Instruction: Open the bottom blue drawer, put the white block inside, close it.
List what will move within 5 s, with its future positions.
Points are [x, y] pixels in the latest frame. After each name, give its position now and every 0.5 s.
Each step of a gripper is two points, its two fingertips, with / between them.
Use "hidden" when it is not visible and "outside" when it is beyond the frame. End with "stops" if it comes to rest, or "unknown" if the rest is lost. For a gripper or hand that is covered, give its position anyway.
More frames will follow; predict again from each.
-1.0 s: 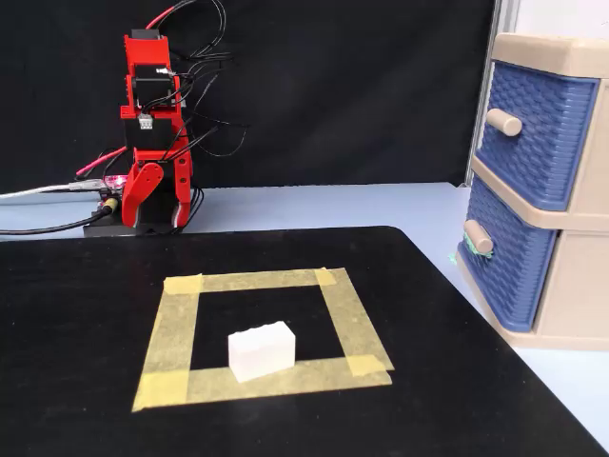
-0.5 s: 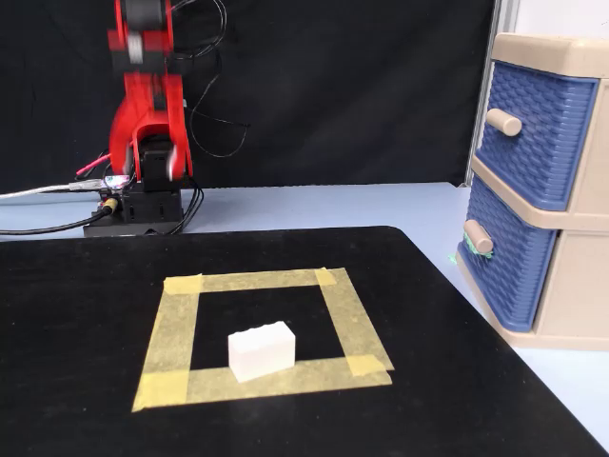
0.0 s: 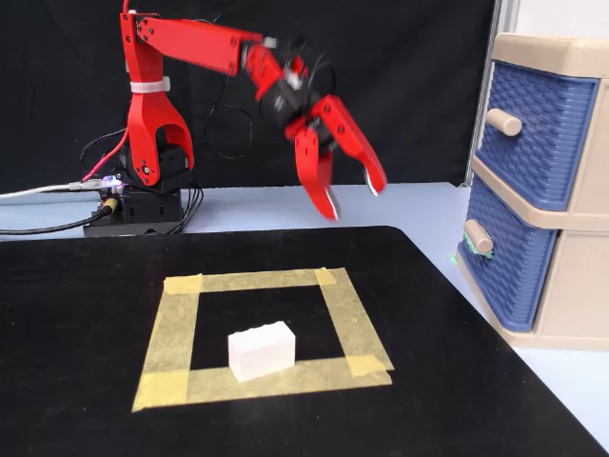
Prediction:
blue drawer with green-marked handle: [559, 251] [559, 251] [551, 251] [509, 250] [464, 248] [464, 248] [464, 248] [464, 248] [464, 248] [464, 248] [486, 249]
red robot gripper: [378, 194]/[336, 219] [446, 213]/[426, 259] [472, 220]/[461, 262] [427, 223]/[418, 256] [340, 210]/[318, 236] [285, 221]/[251, 226] [277, 302]/[251, 290] [285, 352]/[262, 329] [352, 272]/[318, 267] [420, 193]/[374, 206] [439, 135]/[388, 160]

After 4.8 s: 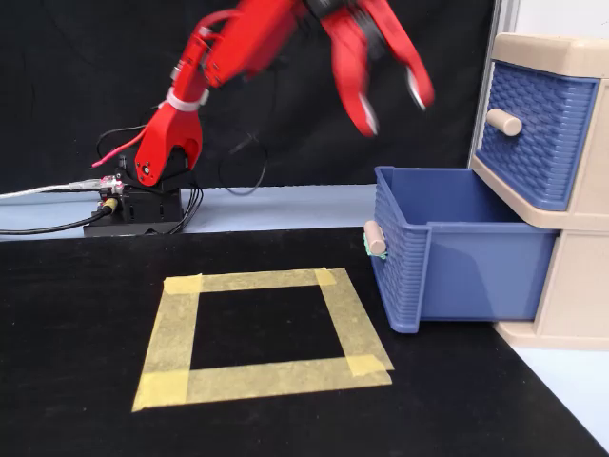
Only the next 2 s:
blue drawer with green-marked handle: [464, 248] [519, 251] [562, 252] stops
red robot gripper: [424, 109]/[373, 134] [460, 175]/[411, 199] [465, 229]/[417, 250] [342, 229]/[295, 242] [219, 229]/[173, 234]

